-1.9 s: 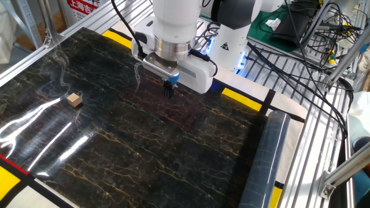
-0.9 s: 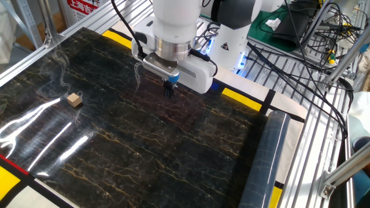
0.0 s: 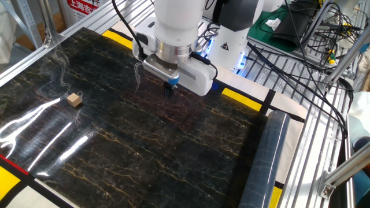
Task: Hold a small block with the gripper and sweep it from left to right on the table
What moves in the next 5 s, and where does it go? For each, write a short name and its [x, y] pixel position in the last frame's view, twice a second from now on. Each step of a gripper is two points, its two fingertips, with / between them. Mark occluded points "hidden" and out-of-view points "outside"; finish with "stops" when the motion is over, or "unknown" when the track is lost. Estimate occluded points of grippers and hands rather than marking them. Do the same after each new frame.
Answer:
gripper: [168, 95]/[168, 95] [167, 96]/[167, 96] [165, 97]/[165, 97] [163, 99]/[163, 99] [163, 102]/[163, 102] [157, 106]/[157, 106] [150, 113]/[150, 113] [139, 113]/[139, 113] [128, 110]/[128, 110] [119, 108]/[119, 108] [112, 104]/[112, 104]

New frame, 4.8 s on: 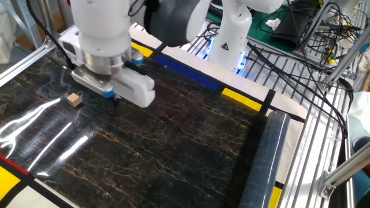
gripper: [115, 106]/[115, 106] [112, 106]/[112, 106] [107, 104]/[107, 104] [104, 100]/[104, 100] [104, 101]/[104, 101] [106, 105]/[106, 105] [106, 105]/[106, 105] [104, 104]/[104, 104] [105, 105]/[105, 105] [105, 104]/[105, 104] [93, 94]/[93, 94]

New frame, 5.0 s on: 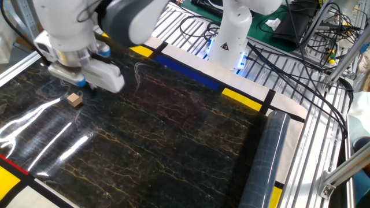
gripper: [93, 94]/[93, 94] [83, 84]/[83, 84] [76, 77]/[76, 77] [81, 78]/[81, 78] [75, 79]/[75, 79] [76, 83]/[76, 83] [76, 85]/[76, 85] [77, 84]/[77, 84] [76, 85]/[76, 85] [71, 85]/[71, 85] [72, 86]/[72, 86]

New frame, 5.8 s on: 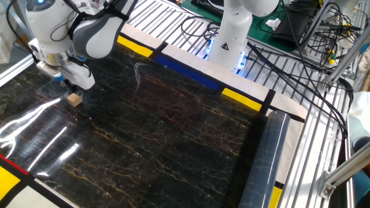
gripper: [74, 92]/[74, 92] [73, 92]/[73, 92] [72, 94]/[72, 94] [71, 94]/[71, 94] [71, 96]/[71, 96] [71, 97]/[71, 97] [71, 97]/[71, 97] [71, 97]/[71, 97] [62, 91]/[80, 102] [64, 95]/[83, 105] [65, 95]/[83, 105]

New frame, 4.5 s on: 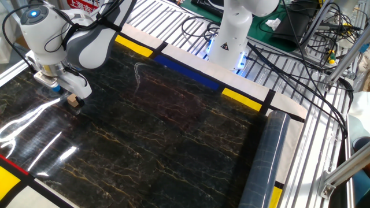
gripper: [64, 94]/[82, 105] [65, 95]/[83, 105] [65, 95]/[83, 106] [66, 95]/[84, 106] [67, 96]/[85, 106] [67, 96]/[85, 106] [67, 96]/[85, 106] [67, 96]/[85, 106] [67, 96]/[85, 106] [67, 96]/[85, 106] [71, 98]/[81, 104]

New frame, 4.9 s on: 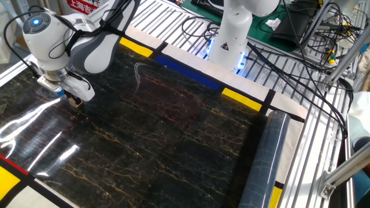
small wooden block: [75, 101] [76, 101] [77, 101] [81, 102] [83, 102] [80, 101] [79, 101] [85, 104] [99, 105] stops
gripper: [73, 99]/[79, 102] [74, 99]/[79, 102] [74, 99]/[80, 102] [81, 101]/[86, 103] [82, 100]/[87, 103] [78, 100]/[84, 102] [79, 101]/[84, 104] [83, 102]/[88, 105] [97, 104]/[102, 107] stops

